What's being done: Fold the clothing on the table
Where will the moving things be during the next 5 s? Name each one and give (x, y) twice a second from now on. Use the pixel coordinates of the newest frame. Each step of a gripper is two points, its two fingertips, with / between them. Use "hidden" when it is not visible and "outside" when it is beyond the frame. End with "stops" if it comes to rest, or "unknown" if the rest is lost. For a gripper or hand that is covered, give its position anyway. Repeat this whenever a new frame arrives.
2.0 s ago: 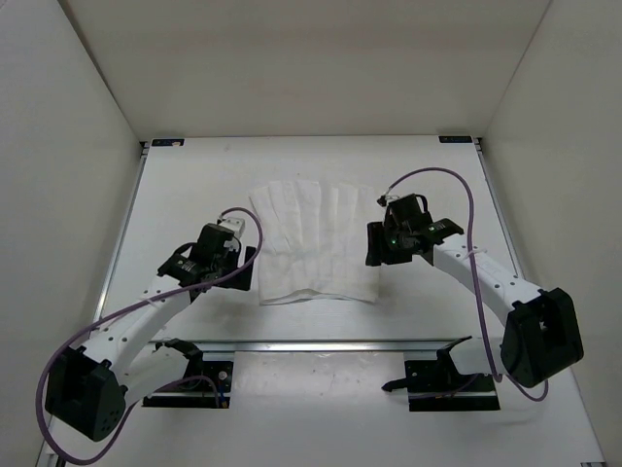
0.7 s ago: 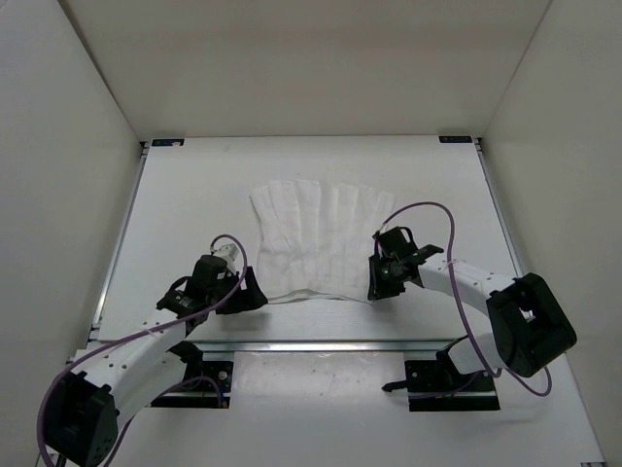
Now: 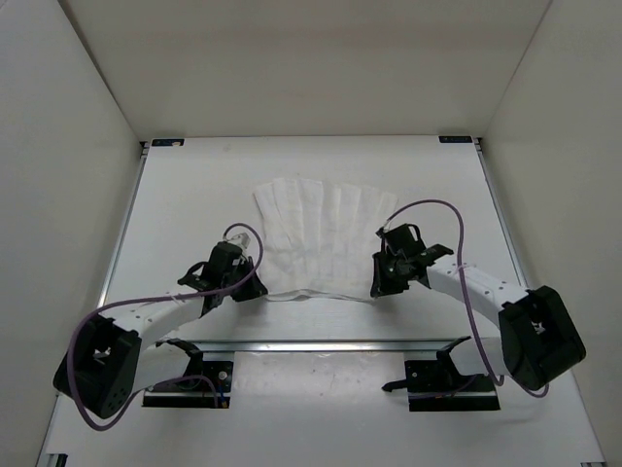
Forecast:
white pleated skirt: (322, 237) (312, 202) (304, 194) (309, 209) (319, 232) (320, 233) (320, 233) (319, 246) (319, 258) (321, 232) (322, 227)
robot's left gripper: (266, 290)/(266, 290) (257, 167)/(257, 167) (261, 143)/(261, 143) (256, 176)/(256, 176) (254, 289)/(273, 287) (261, 294)/(278, 293) (274, 289)/(274, 289) (261, 293)/(261, 293) (259, 285)/(259, 285) (261, 235)/(261, 235) (263, 208)/(263, 208)
robot's right gripper: (372, 293)/(373, 293) (387, 196)/(388, 196) (352, 155)/(353, 155) (382, 179)/(383, 179) (373, 281)/(389, 283) (373, 288)/(387, 289) (381, 286)/(381, 286) (382, 297)/(383, 297) (392, 296)/(392, 296) (377, 236)/(377, 236) (384, 221)/(384, 221)

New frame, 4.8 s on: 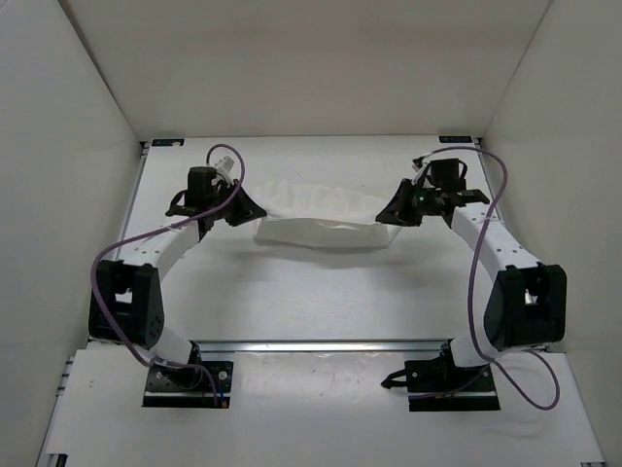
white pleated skirt: (324, 216) (320, 244) (317, 257) (312, 247) (311, 242) (312, 242) (328, 239) (322, 231) (311, 234) (307, 235) (306, 233)
robot's left gripper: (264, 211)/(264, 211) (264, 254)/(264, 254) (258, 263)/(258, 263) (235, 212)/(251, 199) (236, 268)/(256, 258) (237, 280)/(259, 270) (277, 270)/(277, 270) (294, 259)/(294, 259) (284, 258)/(284, 258) (272, 261)/(280, 257) (252, 264)/(260, 261)
robot's right gripper: (379, 219)/(379, 219) (389, 269)/(389, 269) (382, 266)/(382, 267) (366, 196)/(381, 204) (378, 253)/(395, 262) (376, 248)/(380, 251) (386, 249)/(387, 249) (366, 199)/(366, 199) (294, 243)/(294, 242) (279, 235)/(291, 231) (311, 211)/(311, 211)

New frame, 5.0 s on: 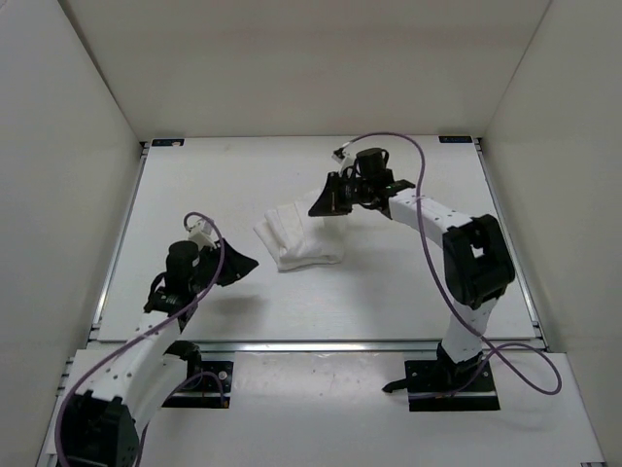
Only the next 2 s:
robot's left gripper: (249, 264)/(257, 262) (244, 280)/(255, 275) (249, 266)/(273, 260) stops
robot's right gripper: (308, 214)/(308, 214) (293, 240)/(293, 240) (360, 199)/(370, 200) (406, 248)/(419, 251) (402, 255)/(414, 258)

